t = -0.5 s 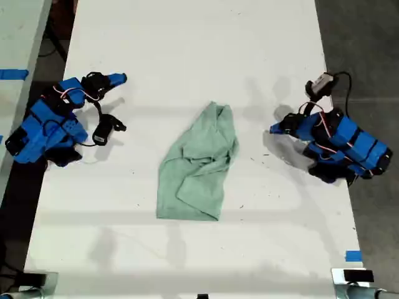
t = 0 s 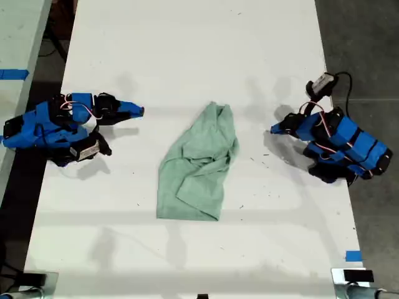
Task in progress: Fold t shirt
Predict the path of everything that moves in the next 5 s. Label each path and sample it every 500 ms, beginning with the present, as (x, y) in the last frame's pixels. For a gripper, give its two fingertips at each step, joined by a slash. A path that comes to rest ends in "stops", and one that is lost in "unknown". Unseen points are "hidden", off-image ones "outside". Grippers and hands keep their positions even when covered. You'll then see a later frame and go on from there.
green t-shirt: (198, 169) (199, 170) (199, 170) (196, 170) (201, 166) (210, 161) (207, 161) stops
robot's left gripper: (144, 113)/(144, 113) (154, 161)/(164, 157) (161, 198)/(174, 196) (170, 195)/(170, 195) (188, 175)/(188, 175) (224, 175)/(235, 180) (225, 136)/(228, 136) (186, 86)/(186, 85) (130, 81)/(130, 81) stops

